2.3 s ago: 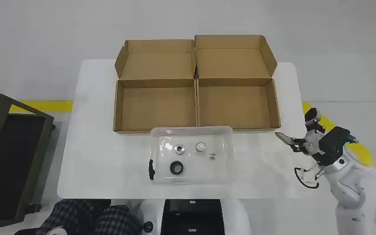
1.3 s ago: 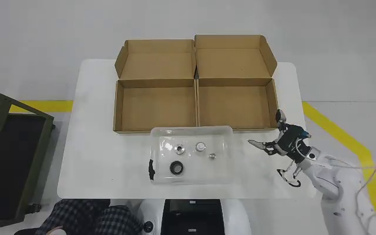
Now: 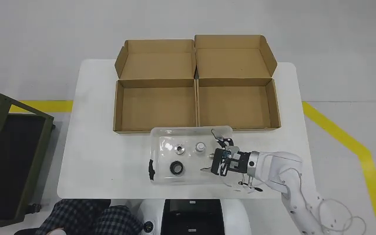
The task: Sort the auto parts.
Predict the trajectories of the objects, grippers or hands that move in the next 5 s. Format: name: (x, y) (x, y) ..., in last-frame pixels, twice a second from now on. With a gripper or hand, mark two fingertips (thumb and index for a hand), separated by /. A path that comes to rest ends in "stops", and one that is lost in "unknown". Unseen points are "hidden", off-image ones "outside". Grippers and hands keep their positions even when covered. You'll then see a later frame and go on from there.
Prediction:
small white-capped plastic bottle: (200, 147) (200, 147) (200, 147) (200, 148) (201, 148) (209, 140) (222, 124) (232, 121) (234, 119) (226, 110) (222, 101)
robot's right gripper: (201, 173)/(210, 132) (196, 171)/(204, 132) (195, 168)/(202, 133) (194, 156)/(197, 143) (194, 157)/(196, 145) (199, 146)/(203, 132) (214, 132)/(220, 116) (225, 129)/(232, 112) (226, 129)/(234, 112) (217, 117)/(226, 103) (213, 101)/(221, 91)

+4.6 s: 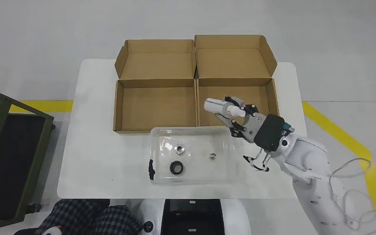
small white-capped plastic bottle: (224, 108) (222, 100) (218, 98) (215, 100) stops
robot's right gripper: (215, 114)/(223, 101) (213, 99)/(221, 90) (210, 99)/(217, 91) (208, 101)/(215, 95) (201, 108)/(222, 86) (203, 128)/(224, 94) (204, 161)/(218, 122) (207, 172)/(216, 134) (208, 171)/(213, 139) (208, 166)/(211, 147) (209, 163)/(211, 148)

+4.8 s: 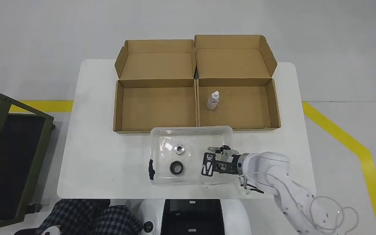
small metal part with yellowish end: hidden hidden hidden (193, 149) (198, 138) (206, 124) (221, 114) (226, 110) (233, 107) (240, 103) (243, 102)
robot's right gripper: (208, 165)/(210, 148) (209, 159)/(210, 155) (204, 159)/(204, 154) (191, 156)/(192, 150) (189, 143)/(190, 136) (206, 128)/(208, 120) (220, 119)/(223, 110) (225, 116)/(229, 108) (218, 112)/(222, 105) (231, 106)/(235, 101) (240, 104)/(243, 100)

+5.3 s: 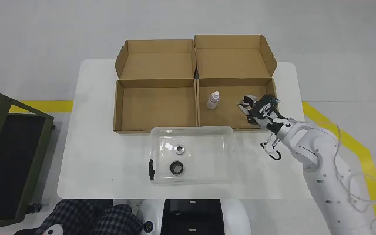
small metal part with yellowish end: (243, 104) (237, 105) hidden hidden hidden (225, 106) stops
robot's right gripper: (238, 104)/(241, 100) (231, 106)/(234, 102) (225, 106)/(228, 102) (222, 107)/(225, 103) (216, 113)/(232, 92) (216, 119)/(234, 89) (200, 156)/(209, 118) (189, 174)/(192, 138) (188, 174)/(190, 142) (188, 165)/(190, 138) (184, 159)/(186, 137)

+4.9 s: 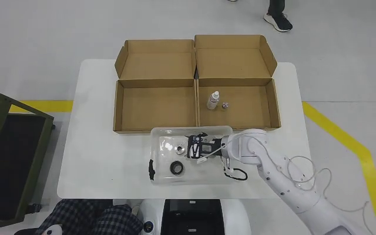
hollow metal cylinder: (180, 149) (180, 149) hidden hidden (180, 146) (188, 139) (205, 126) (231, 112) (239, 109) (228, 109) (205, 109)
robot's right gripper: (185, 159)/(187, 136) (179, 159)/(180, 141) (177, 158)/(178, 140) (176, 155)/(176, 146) (174, 153)/(174, 143) (177, 149)/(178, 137) (198, 133)/(201, 119) (225, 119)/(230, 104) (234, 116)/(240, 101) (224, 114)/(230, 100) (198, 116)/(202, 103)

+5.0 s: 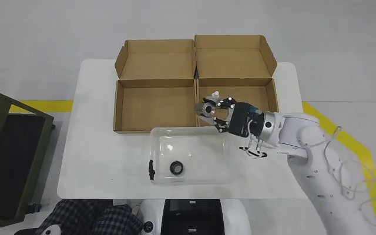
hollow metal cylinder: (205, 109) (187, 113) (185, 109) hidden hidden hidden hidden hidden (184, 100) stops
human hand: (59, 224)/(62, 232) (58, 225)/(60, 233) (56, 226)/(59, 232) (59, 223)/(41, 232) (60, 219)/(31, 229) (59, 216)/(31, 227) (55, 218)/(26, 230) (50, 225)/(28, 234) (55, 226)/(58, 233) stops
robot's right gripper: (198, 116)/(202, 103) (181, 119)/(184, 108) (179, 113)/(183, 104) (180, 108)/(184, 100) (178, 102)/(183, 94) (177, 101)/(181, 93) (177, 103)/(183, 92) (166, 104)/(173, 90) (163, 133)/(166, 115) (170, 164)/(169, 144) (176, 176)/(173, 156)

